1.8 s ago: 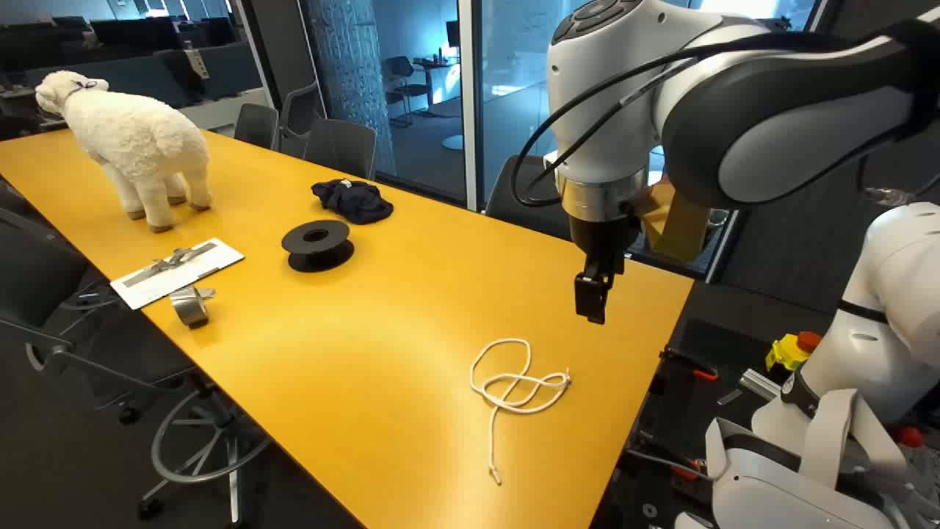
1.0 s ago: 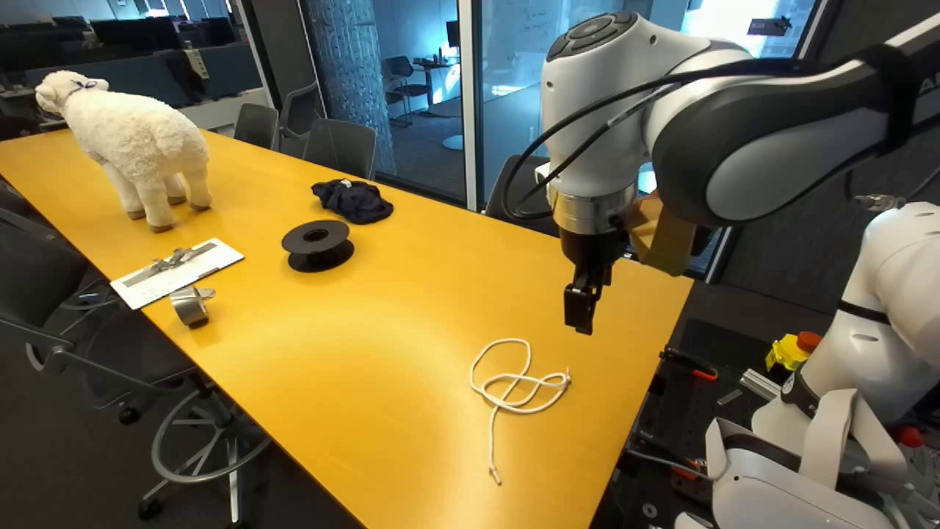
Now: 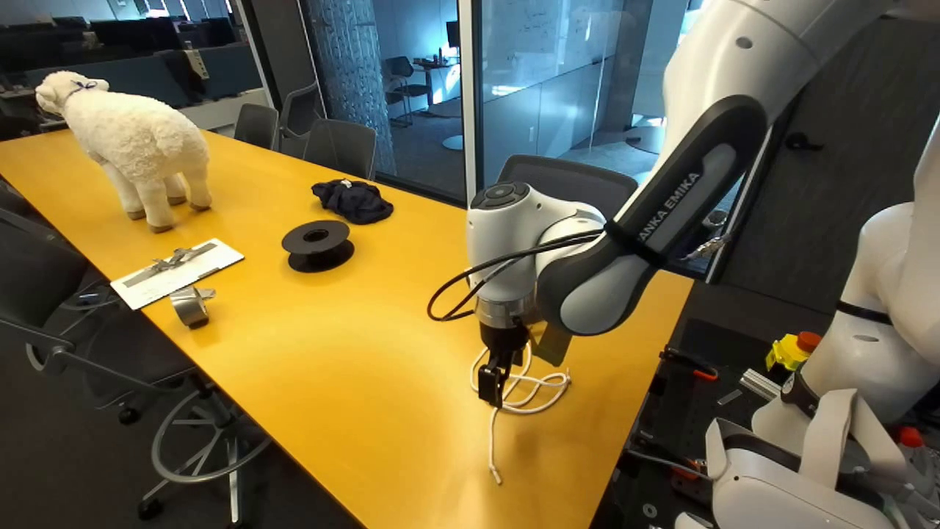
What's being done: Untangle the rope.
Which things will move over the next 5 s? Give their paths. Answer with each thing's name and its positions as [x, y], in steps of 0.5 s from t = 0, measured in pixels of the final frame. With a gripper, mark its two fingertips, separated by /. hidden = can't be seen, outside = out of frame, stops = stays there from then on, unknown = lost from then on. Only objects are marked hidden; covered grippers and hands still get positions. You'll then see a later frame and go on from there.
gripper: [515, 365]/[497, 403] [496, 388]/[476, 425] [493, 401]/[471, 437] [493, 403]/[468, 437] [493, 403]/[468, 436] [494, 399]/[469, 432] stops

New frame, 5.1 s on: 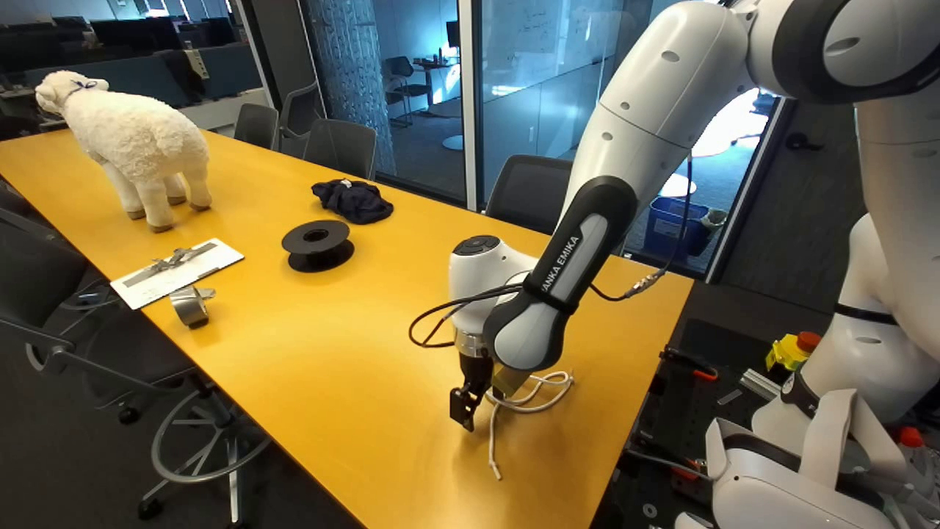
white rope: [517, 397] [517, 397] [517, 400] [513, 408] [509, 412] [507, 401] [518, 384] [531, 373] [539, 371] [548, 368] [554, 370]
gripper: [497, 398]/[470, 428] [499, 397]/[471, 426] [497, 400]/[474, 425] [489, 411]/[481, 419] [484, 411]/[481, 414] [483, 359]/[480, 361] [540, 289]/[537, 290] [577, 280]/[575, 281] [584, 273]/[583, 273] [608, 284]/[606, 285] [620, 298]/[617, 298]

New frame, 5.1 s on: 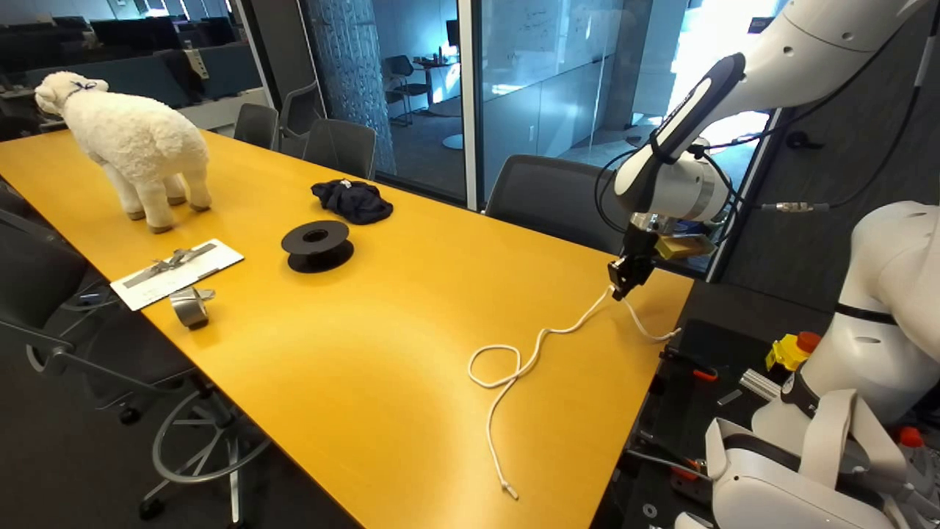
gripper: [620, 298]/[618, 299] [617, 293]/[615, 294] [609, 283]/[606, 283] [606, 275]/[596, 278] [601, 274]/[578, 284] [566, 306]/[543, 324] [536, 320]/[512, 341] [505, 342]/[468, 355] [474, 354]/[433, 357] [475, 361]/[436, 357] [479, 362]/[441, 357]

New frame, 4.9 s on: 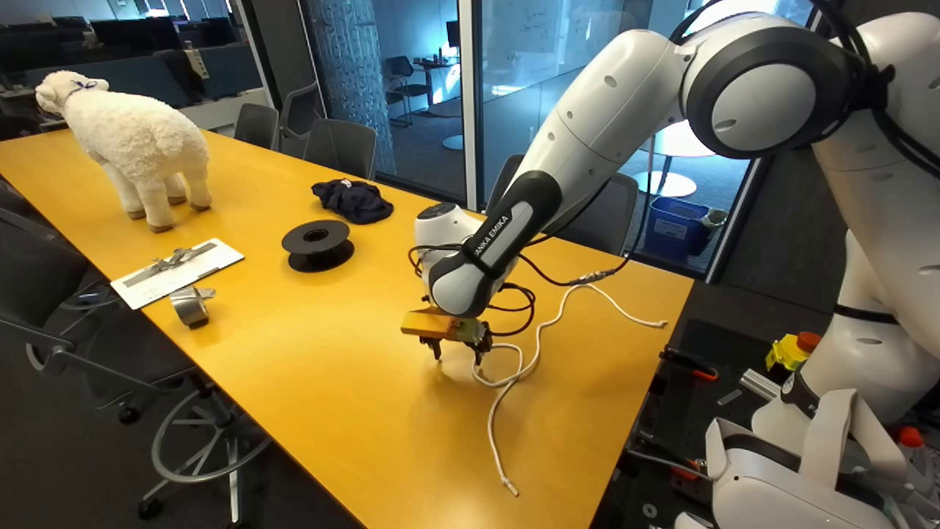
white rope: [549, 366] [549, 366] [549, 366] [549, 366] [546, 365] [544, 362] [536, 351] [521, 339] [527, 339] [540, 338] [541, 335]
gripper: [478, 362]/[440, 357] [480, 359]/[443, 353] [484, 356]/[447, 349] [484, 352]/[449, 345] [476, 351]/[460, 348] [466, 346]/[465, 346] [448, 322]/[447, 322] [419, 298]/[418, 298] [416, 285]/[415, 285] [493, 291]/[492, 291] [495, 284]/[495, 284]

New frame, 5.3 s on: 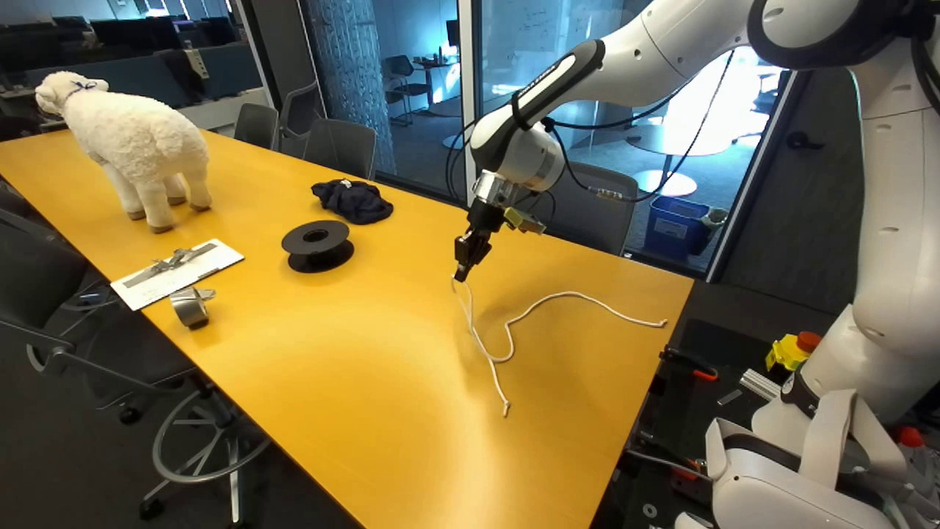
white rope: [533, 332] [517, 329] [523, 330] [529, 330] [526, 330] [506, 333] [489, 329] [501, 329] [506, 329] stops
gripper: [462, 281]/[461, 281] [428, 282]/[427, 282] [444, 286]/[444, 286] [465, 289]/[465, 289] [460, 288]/[460, 288] [403, 304]/[403, 304] [386, 285]/[386, 285] [422, 283]/[422, 283] [438, 282]/[438, 282] [449, 281]/[450, 282] [453, 275]/[454, 279]

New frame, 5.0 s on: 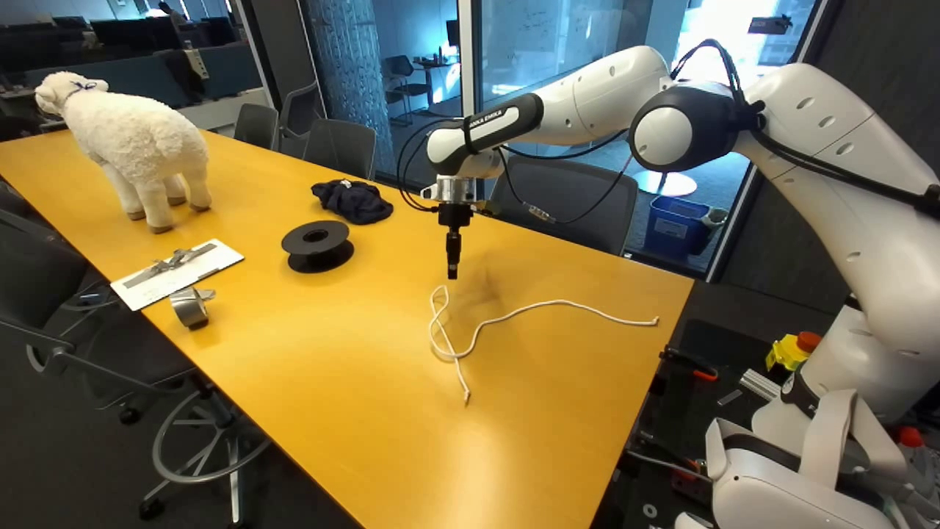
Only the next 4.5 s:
white rope: [511, 332] [511, 332] [511, 332] [511, 332] [511, 332] [511, 332] [513, 332] [516, 329] [522, 323] [531, 316]
gripper: [453, 275]/[454, 279] [448, 291]/[435, 303] [436, 315]/[411, 332] [432, 315]/[399, 337] [457, 322]/[421, 340] [463, 326]/[428, 343] [464, 335]/[437, 348] [456, 339]/[449, 343] [468, 319]/[467, 320] [506, 306]/[505, 307]

